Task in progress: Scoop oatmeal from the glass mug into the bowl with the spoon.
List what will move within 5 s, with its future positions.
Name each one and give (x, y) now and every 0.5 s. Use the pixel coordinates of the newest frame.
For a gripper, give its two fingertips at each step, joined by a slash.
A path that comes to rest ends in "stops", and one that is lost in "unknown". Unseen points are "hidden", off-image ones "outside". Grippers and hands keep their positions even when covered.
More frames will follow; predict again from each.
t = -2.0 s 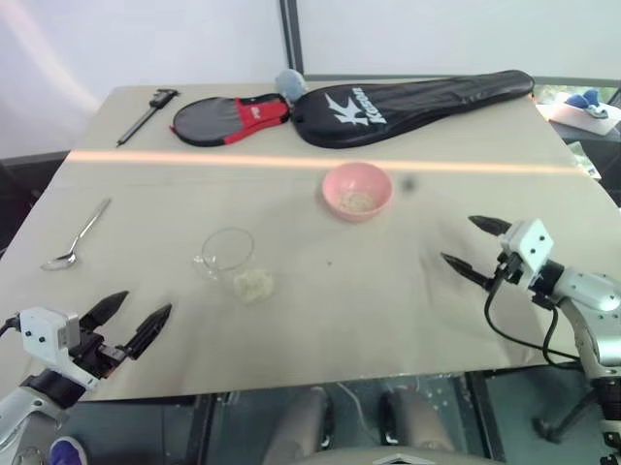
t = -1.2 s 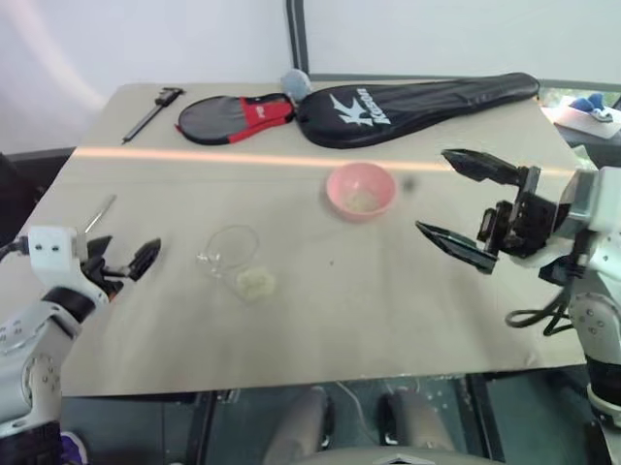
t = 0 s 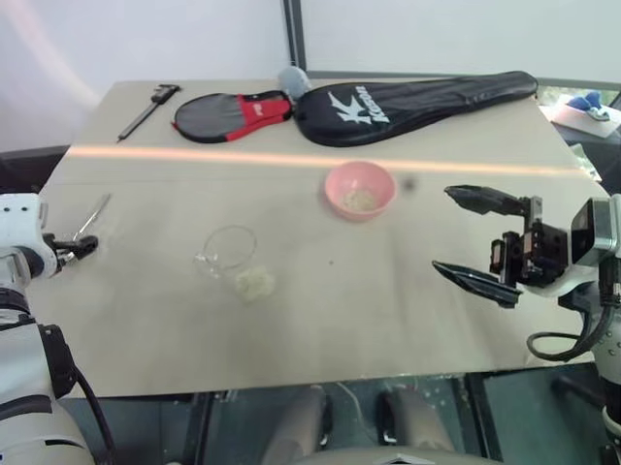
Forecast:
metal spoon: (78, 235) (70, 237) (70, 238) (71, 238) (70, 243) (116, 273) (131, 277) (128, 277) (134, 276) (139, 277) (172, 201)
left gripper: (70, 242)/(98, 239) (83, 247)/(95, 247) (69, 244)/(79, 244) (55, 241)/(63, 241) (83, 250)/(93, 251) (111, 276)/(115, 277) (125, 262)/(155, 281) (122, 261)/(141, 294) (126, 257)/(145, 292) (136, 276)/(140, 280) (174, 201)/(178, 204)
right gripper: (444, 190)/(432, 262) (448, 186)/(433, 260) (442, 184)/(427, 256) (437, 181)/(421, 253) (437, 185)/(420, 255) (437, 185)/(420, 256) (437, 183)/(420, 252) (446, 193)/(426, 264) (442, 219)/(435, 298) (437, 216)/(432, 296) (426, 171)/(405, 235)

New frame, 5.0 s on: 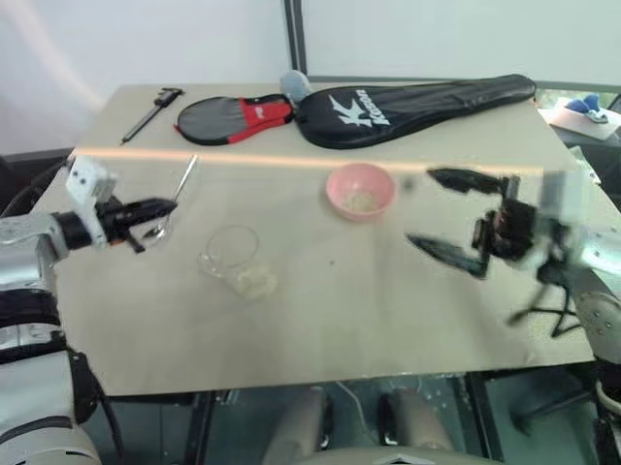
metal spoon: (172, 201) (273, 76) (304, 102) (306, 106) (337, 108) (376, 109) (379, 109) (382, 108) (361, 98) (314, 83) (301, 94)
glass mug with oatmeal: (235, 265) (235, 265) (235, 265) (235, 265) (235, 265) (235, 265) (225, 271) (215, 276) (227, 191) (254, 159) (264, 153)
left gripper: (174, 201)/(178, 204) (273, 81)/(277, 87) (304, 108)/(305, 114) (307, 112)/(308, 118) (221, 181)/(238, 190) (113, 265)/(149, 279) (150, 259)/(173, 268) (188, 253)/(197, 257) (191, 171)/(199, 176) (218, 144)/(225, 147) (226, 138)/(234, 140)
right gripper: (426, 171)/(405, 235) (341, 72)/(310, 85) (330, 70)/(299, 77) (320, 58)/(310, 61) (357, 62)/(350, 65) (405, 65)/(400, 68) (408, 63)/(403, 66) (411, 62)/(407, 65) (388, 47)/(383, 50) (330, 31)/(324, 33) (308, 48)/(301, 52)

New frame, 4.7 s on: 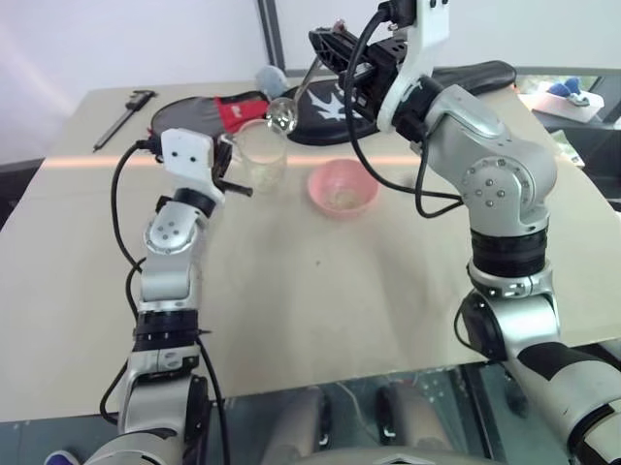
metal spoon: (304, 82) (300, 101) (296, 120) (299, 130) (310, 131) (329, 117) (317, 128) (316, 124) (333, 115) (357, 108) (382, 128)
glass mug with oatmeal: (260, 156) (266, 151) (272, 146) (276, 150) (278, 161) (287, 153) (295, 149) (294, 146) (286, 152) stops
left gripper: (223, 141)/(231, 144) (228, 135)/(236, 138) (234, 129)/(241, 131) (238, 130)/(246, 133) (239, 139)/(246, 141) (247, 133)/(254, 136) (257, 128)/(264, 132) (256, 125)/(263, 128) (248, 132)/(255, 136) stops
right gripper: (315, 30)/(309, 34) (303, 60)/(296, 63) (290, 89)/(284, 93) (298, 99)/(292, 103) (333, 89)/(327, 93) (355, 78)/(349, 82) (325, 99)/(320, 103) (332, 88)/(326, 92) (361, 77)/(356, 80) (391, 71)/(386, 75) (408, 93)/(404, 97)

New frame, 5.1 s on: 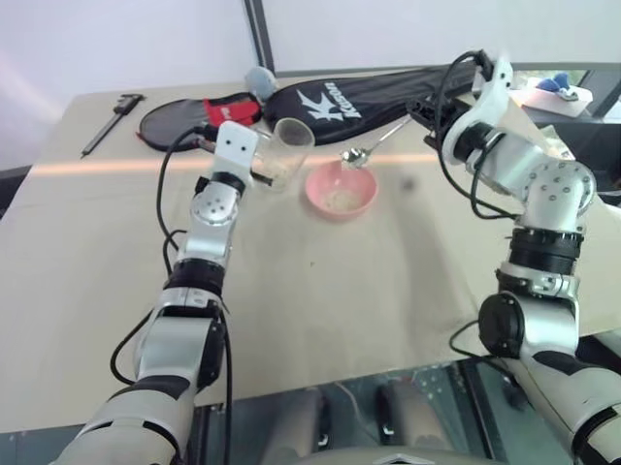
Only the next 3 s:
metal spoon: (387, 136) (369, 124) (319, 107) (295, 157) (253, 182) (236, 194) (237, 195)
glass mug with oatmeal: (283, 154) (280, 149) (286, 146) (278, 159) (240, 188) (225, 202) (225, 203)
left gripper: (248, 131)/(255, 135) (244, 128)/(251, 132) (247, 129)/(254, 132) (244, 142)/(251, 145) (204, 182)/(213, 183) (187, 202)/(202, 201) (181, 234)/(215, 237)
right gripper: (410, 102)/(406, 106) (364, 104)/(358, 108) (338, 62)/(331, 66) (295, 126)/(288, 130) (389, 190)/(373, 230) (438, 219)/(416, 274) (458, 231)/(435, 278)

